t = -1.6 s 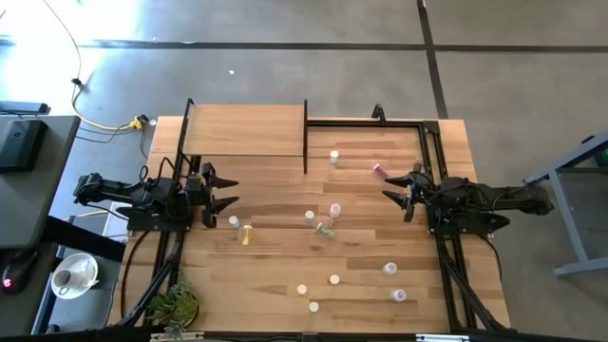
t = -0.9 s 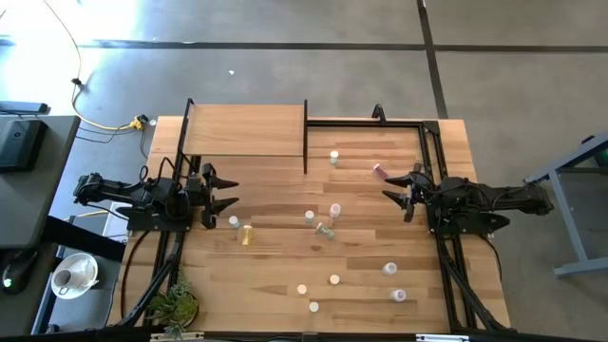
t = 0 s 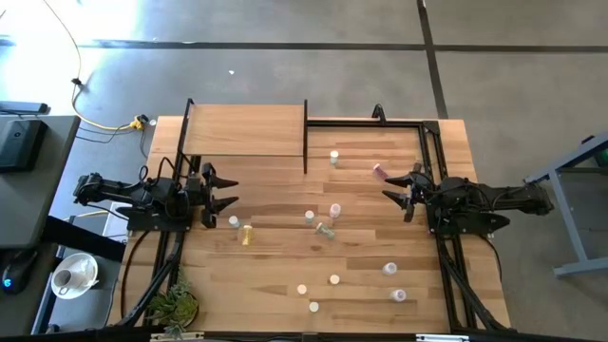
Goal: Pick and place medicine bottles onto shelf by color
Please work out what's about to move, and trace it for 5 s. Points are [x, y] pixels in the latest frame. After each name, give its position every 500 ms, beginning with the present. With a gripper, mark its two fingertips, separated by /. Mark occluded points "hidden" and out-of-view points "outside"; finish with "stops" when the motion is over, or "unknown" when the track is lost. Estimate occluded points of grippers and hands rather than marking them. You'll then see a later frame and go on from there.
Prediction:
robot's left gripper: [238, 185]/[239, 198] [238, 184]/[239, 197] [237, 180]/[239, 193] [237, 179]/[239, 192] [233, 176]/[234, 189] [237, 178]/[238, 191] [247, 195]/[247, 209] [240, 213]/[241, 226] [235, 213]/[236, 226] stops

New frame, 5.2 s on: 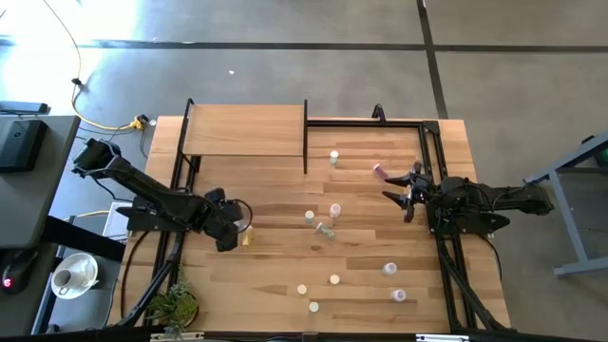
white-capped blue bottle: [235, 222] [235, 222] [240, 219] [241, 196] [238, 166] hidden hidden [220, 103] hidden [231, 113] hidden
robot's left gripper: [234, 213]/[237, 226] [235, 216]/[236, 223] [235, 217]/[237, 223] [239, 189]/[241, 195] [225, 129]/[230, 135] [206, 98]/[213, 101] [217, 97]/[223, 98] [214, 101]/[221, 101] [232, 102]/[238, 104] [224, 108]/[230, 110] [237, 111]/[244, 113]

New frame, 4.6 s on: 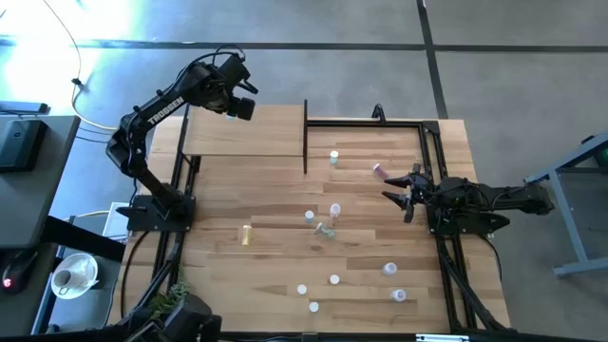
robot's left gripper: [222, 109]/[229, 111] [244, 111]/[250, 114] [271, 108]/[276, 111] [274, 103]/[280, 106] [275, 115]/[280, 119] [264, 115]/[269, 118] [263, 113]/[268, 117] [261, 110]/[267, 114] [264, 113]/[270, 116] stops

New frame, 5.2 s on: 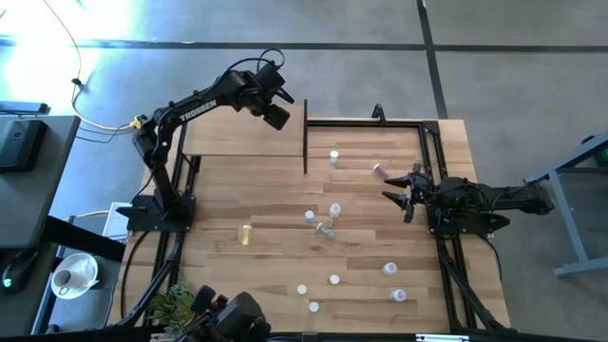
robot's left gripper: [263, 109]/[271, 115] [262, 106]/[270, 111] [262, 110]/[268, 118] [276, 137]/[281, 146] [281, 170]/[283, 181] [282, 193]/[283, 204] [283, 185]/[284, 196] stops
robot's right gripper: [381, 192]/[384, 182] [381, 192]/[384, 182] [381, 192]/[384, 182] [381, 193]/[383, 183] [382, 191]/[383, 181] [386, 190]/[385, 180] [392, 179]/[394, 167] [385, 158]/[391, 148] [380, 144]/[388, 134] [377, 138]/[386, 127] [353, 156]/[357, 145]

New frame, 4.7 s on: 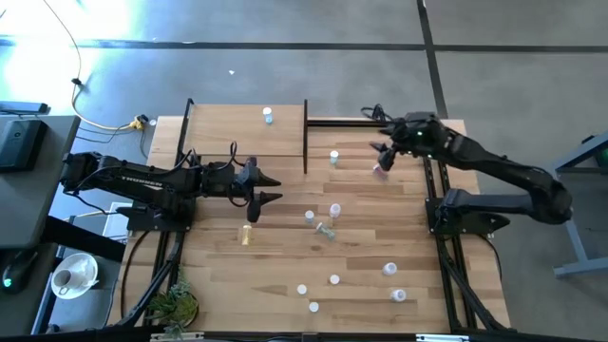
white-capped teal bottle: [334, 158] [334, 158] [334, 158] [334, 158] [334, 158] [335, 156] [338, 143] [335, 119] [320, 107] [308, 105] [300, 115]
robot's right gripper: [368, 145]/[375, 133] [345, 158]/[350, 146] [334, 157]/[339, 146] [331, 160]/[335, 150] [331, 158]/[334, 151] [332, 156]/[334, 152] [334, 143]/[336, 138] [335, 117]/[339, 111] [321, 96]/[325, 90] [301, 107]/[304, 101] [294, 118]/[296, 113]

